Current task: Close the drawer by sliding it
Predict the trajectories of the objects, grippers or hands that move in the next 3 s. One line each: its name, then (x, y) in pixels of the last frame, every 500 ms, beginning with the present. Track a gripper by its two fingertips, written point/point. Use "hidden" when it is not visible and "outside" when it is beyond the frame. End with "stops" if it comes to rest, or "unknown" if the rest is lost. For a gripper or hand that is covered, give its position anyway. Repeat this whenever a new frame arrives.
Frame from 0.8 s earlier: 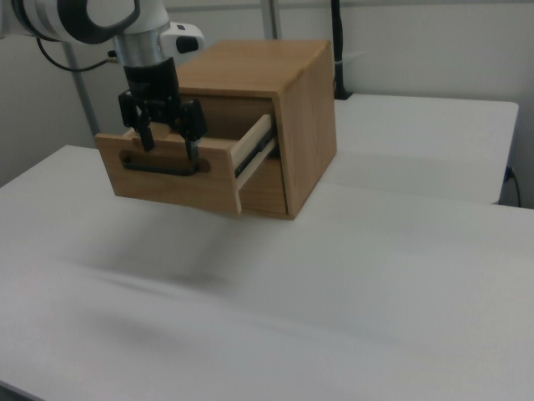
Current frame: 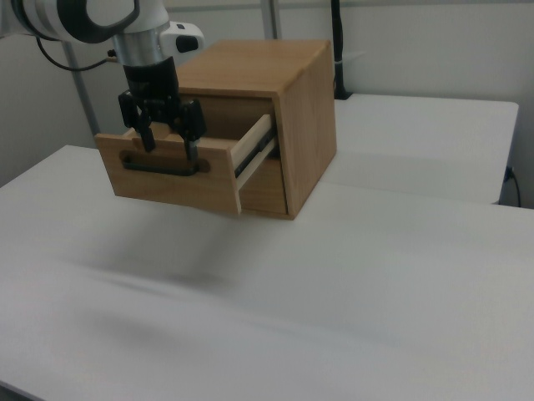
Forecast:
wooden drawer with black handle: (185, 162) (186, 162) (193, 154) (200, 146) (216, 130) (220, 125) (223, 122)
gripper: (193, 158)/(154, 150) (159, 170)/(150, 168) (145, 180)/(142, 180) (169, 166)/(166, 165) (196, 140)/(193, 139) (208, 132)/(206, 131) (206, 139)/(197, 136)

